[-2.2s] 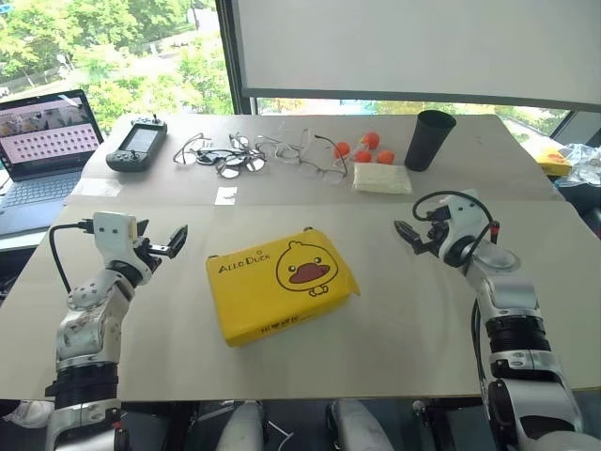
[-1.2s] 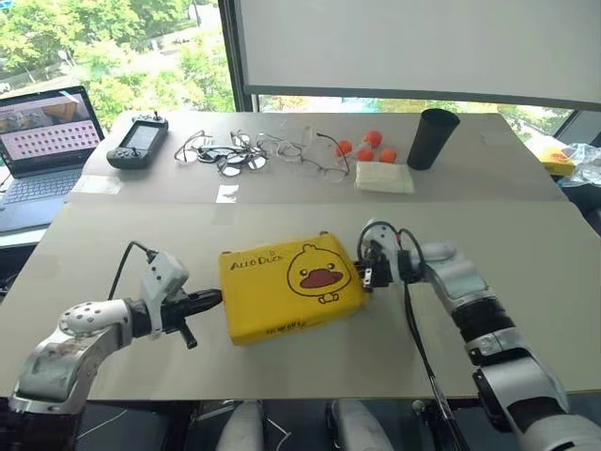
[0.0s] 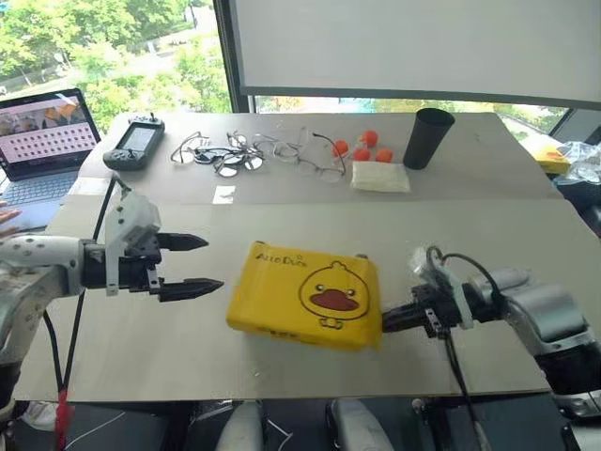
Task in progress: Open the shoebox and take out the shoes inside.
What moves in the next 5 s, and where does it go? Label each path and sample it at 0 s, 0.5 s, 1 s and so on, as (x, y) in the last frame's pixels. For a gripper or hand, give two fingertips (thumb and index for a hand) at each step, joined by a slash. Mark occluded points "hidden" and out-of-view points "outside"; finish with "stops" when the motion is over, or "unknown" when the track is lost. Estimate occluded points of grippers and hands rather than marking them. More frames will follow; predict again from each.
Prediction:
yellow duck shoebox: (306, 295) (283, 276) (271, 253) (262, 240) (264, 248) (265, 251) (265, 251) (255, 253) (243, 257) stops
pink child's shoe: hidden hidden (266, 251) (266, 251) (266, 251) (266, 252) (266, 254) (259, 256) (251, 256) (256, 219) (292, 157)
pink child's shoe: hidden hidden (279, 280) (279, 280) (279, 280) (279, 280) (279, 280) (273, 282) (265, 284) (260, 286) (260, 286)
left gripper: (209, 243)/(224, 284) (190, 244)/(206, 283) (164, 244)/(184, 283) (147, 241)/(170, 281) (150, 225)/(177, 263) (149, 221)/(178, 259) (153, 226)/(181, 264) (159, 224)/(186, 262) (165, 221)/(191, 260) (172, 217)/(197, 256) (178, 211)/(204, 250)
right gripper: (377, 320)/(379, 329) (356, 247)/(358, 258) (336, 183)/(339, 193) (313, 166)/(318, 182) (293, 212)/(298, 240) (283, 229)/(288, 258) (285, 249)/(286, 259) (276, 246)/(280, 255) (269, 241)/(272, 251) (279, 207)/(281, 217) (321, 161)/(320, 167)
human hand: (19, 228)/(22, 211) outside outside outside (2, 198)/(10, 190) (2, 201)/(10, 193) (6, 200)/(18, 188) outside outside outside outside

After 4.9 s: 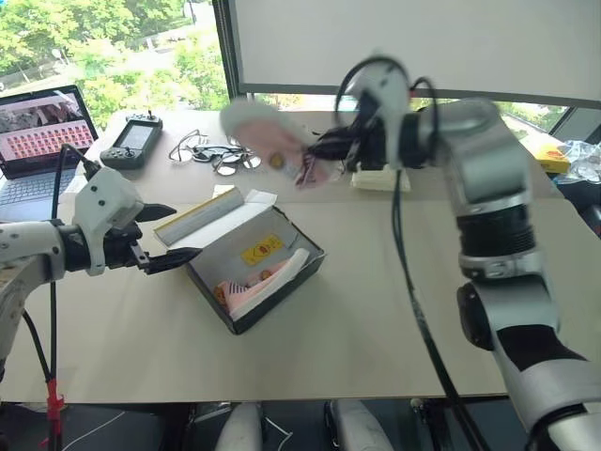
pink child's shoe: (277, 145) (342, 203) (358, 235) stops
left gripper: (177, 210)/(203, 250) (181, 214)/(206, 251) (176, 217)/(201, 253) (166, 217)/(195, 253) (168, 227)/(196, 262) (166, 233)/(197, 268) (167, 236)/(198, 270) (166, 236)/(198, 269) (165, 234)/(197, 268) stops
right gripper: (310, 146)/(308, 152) (361, 210)/(364, 216) (384, 210)/(387, 221) (368, 169)/(356, 193) (288, 235)/(305, 274) (292, 238)/(314, 275) (282, 229)/(302, 264) (278, 228)/(297, 264) (279, 224)/(298, 260) (284, 221)/(304, 255) (284, 225)/(305, 259)

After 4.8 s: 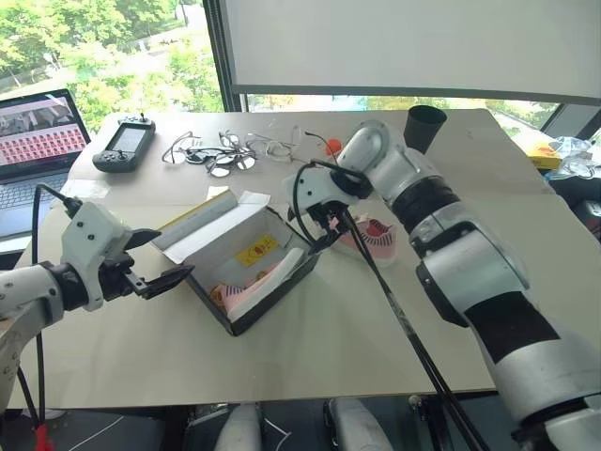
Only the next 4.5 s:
yellow duck shoebox: (239, 258) (239, 258) (234, 260) (228, 262) (226, 262) (226, 262) (226, 262) (226, 262) (230, 261) (235, 259)
pink child's shoe: (261, 286) (260, 286) (251, 286) (221, 259) (352, 133) (392, 180) (399, 180) (375, 197) (374, 204) (379, 209)
left gripper: (161, 232)/(194, 266) (161, 232)/(194, 266) (160, 233)/(192, 267) (168, 225)/(200, 259) (178, 221)/(209, 254) (187, 217)/(215, 251) (182, 220)/(209, 252) (189, 219)/(216, 251) (142, 240)/(176, 255) (81, 266)/(126, 260)
right gripper: (288, 221)/(309, 254) (278, 232)/(298, 265) (279, 248)/(283, 263) (250, 226)/(258, 237) (384, 131)/(389, 141) (424, 188)/(424, 197) (439, 190)/(434, 199) (403, 203)/(404, 212) (425, 207)/(429, 213) (461, 209)/(469, 210)

